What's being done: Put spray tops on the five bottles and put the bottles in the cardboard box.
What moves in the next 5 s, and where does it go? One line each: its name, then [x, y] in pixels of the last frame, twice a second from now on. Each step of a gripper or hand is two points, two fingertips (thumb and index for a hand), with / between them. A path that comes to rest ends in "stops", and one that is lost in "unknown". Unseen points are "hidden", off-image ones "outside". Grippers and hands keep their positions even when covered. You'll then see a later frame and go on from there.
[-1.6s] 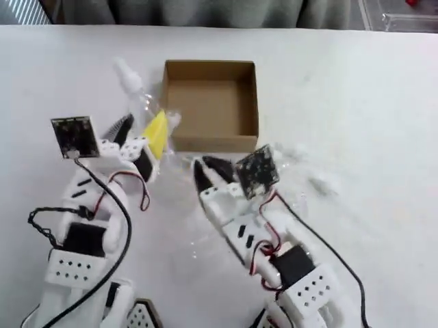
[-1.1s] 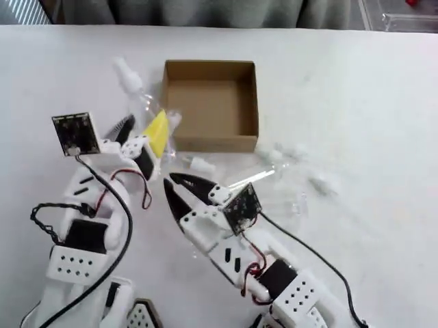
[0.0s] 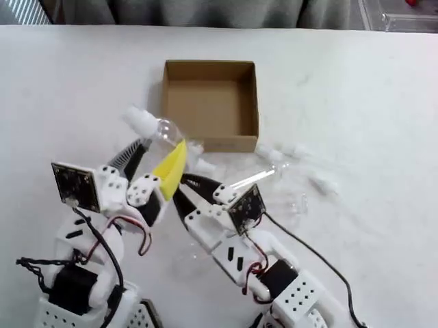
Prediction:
clear bottle with spray top: [166, 138] [162, 110] [165, 80] [172, 57] [171, 55] [172, 58] [172, 60] [172, 60] [172, 60] [176, 63] [179, 66]
left gripper: [149, 139]/[185, 139] [144, 110]/[180, 108] [149, 81]/[183, 78] [162, 63]/[191, 60] [164, 63]/[189, 59] [164, 65]/[188, 61] [164, 67]/[188, 63] [163, 66]/[188, 62] [162, 66]/[188, 62] [161, 66]/[194, 62] [160, 68]/[199, 63]
right gripper: [169, 180]/[175, 175] [185, 175]/[191, 172] [197, 171]/[202, 169] stops
human hand: outside outside outside outside [117, 323]/[136, 317] [123, 313]/[139, 301] [129, 303]/[142, 285] [131, 302]/[144, 283] [129, 304]/[141, 289] [128, 305]/[141, 290] [126, 310]/[141, 296]

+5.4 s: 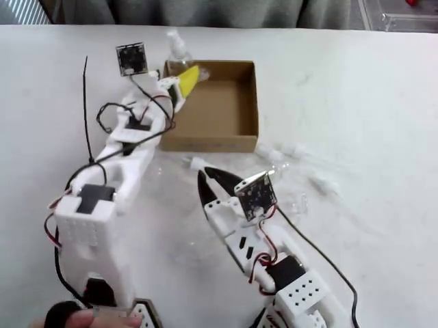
left gripper: [157, 70]/[198, 66] [146, 98]/[192, 98] [139, 140]/[187, 136] [139, 166]/[186, 160] [145, 181]/[188, 175] [147, 188]/[189, 180] [145, 180]/[189, 172] [144, 173]/[188, 165] [143, 168]/[186, 161] [142, 164]/[183, 156] [145, 167]/[184, 159]

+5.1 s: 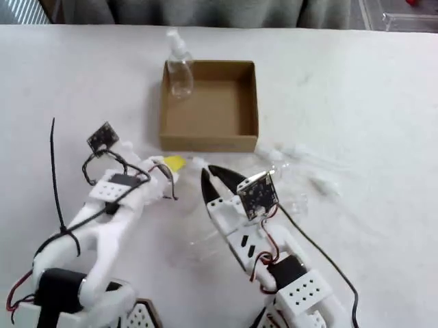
clear plastic bottle: [175, 190] [160, 196] [145, 203] [135, 208] [138, 208] stops
left gripper: [145, 168]/[185, 160] [135, 177]/[173, 172] [126, 186]/[162, 184] [118, 193]/[154, 194] [117, 192]/[160, 195] [115, 192]/[160, 194] [113, 191]/[157, 192] [120, 192]/[164, 193] stops

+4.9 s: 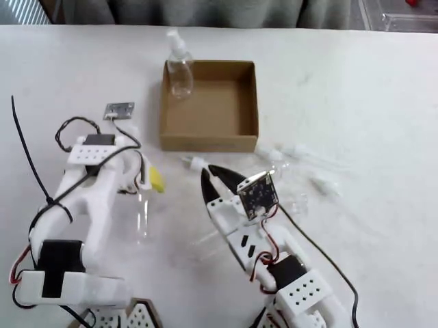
clear plastic bottle: [138, 208] [138, 208] [138, 208] [137, 208] [135, 212] [121, 208] [111, 203] stops
left gripper: [118, 191]/[163, 192] [119, 191]/[163, 191] [120, 189]/[163, 190] [118, 191]/[159, 193] [120, 194]/[156, 198] [105, 195]/[138, 192] [92, 195]/[125, 186] stops
right gripper: [203, 168]/[209, 165] [203, 168]/[209, 165] [203, 168]/[209, 165] [203, 168]/[209, 165] [203, 168]/[209, 165] [205, 174]/[210, 171] [206, 170]/[211, 168] [204, 159]/[209, 158] [198, 156]/[205, 154] [196, 148]/[203, 146] [197, 153]/[204, 151]

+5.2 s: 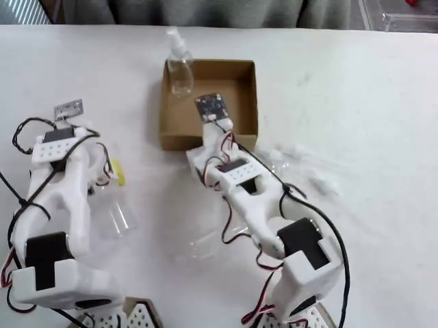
clear plastic bottle: [110, 203] [109, 203] [109, 202] [107, 202] [106, 202] [106, 202] [106, 202] [106, 202] [105, 199] [104, 196] [112, 188]
left gripper: [90, 195]/[123, 185] [90, 194]/[123, 185] [90, 193]/[123, 184] [89, 193]/[122, 184] [88, 192]/[121, 184] [88, 192]/[121, 184] [88, 192]/[121, 184] [88, 192]/[121, 183] [87, 189]/[120, 181] [86, 186]/[119, 178] [97, 175]/[132, 170]
right gripper: [198, 155]/[205, 153] [200, 165]/[209, 160] [202, 168]/[216, 165] [199, 168]/[217, 168] [197, 168]/[215, 169] [199, 171]/[218, 173] [199, 171]/[216, 174] [196, 169]/[210, 173] [201, 168]/[211, 171] [207, 168]/[218, 170] [225, 158]/[237, 159]

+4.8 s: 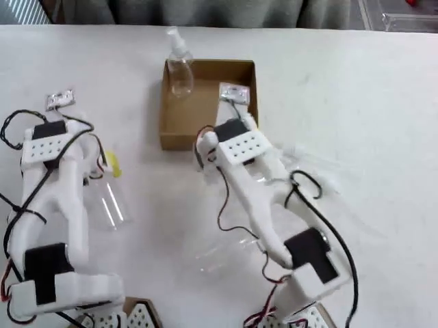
clear plastic bottle: [103, 193] [127, 179] [146, 174] [154, 182] [159, 191] [163, 194] [165, 195] stops
white spray top with tube: hidden hidden [266, 116] [262, 105] [274, 137] [235, 138] [188, 101] [189, 103] [203, 99] [198, 110] [186, 130]
left gripper: [85, 184]/[118, 176] [116, 163]/[151, 160] [138, 150]/[175, 156] [146, 154]/[183, 168] [152, 162]/[190, 179] [158, 166]/[194, 185] [159, 168]/[194, 187] stops
right gripper: [211, 167]/[222, 169] [245, 144]/[259, 145] [256, 108]/[277, 107] [249, 94]/[280, 90] [255, 135]/[297, 129] [219, 137]/[253, 129] [176, 90]/[204, 84] [176, 93]/[206, 87] [192, 87]/[221, 83] [187, 98]/[214, 94] [175, 120]/[198, 114]

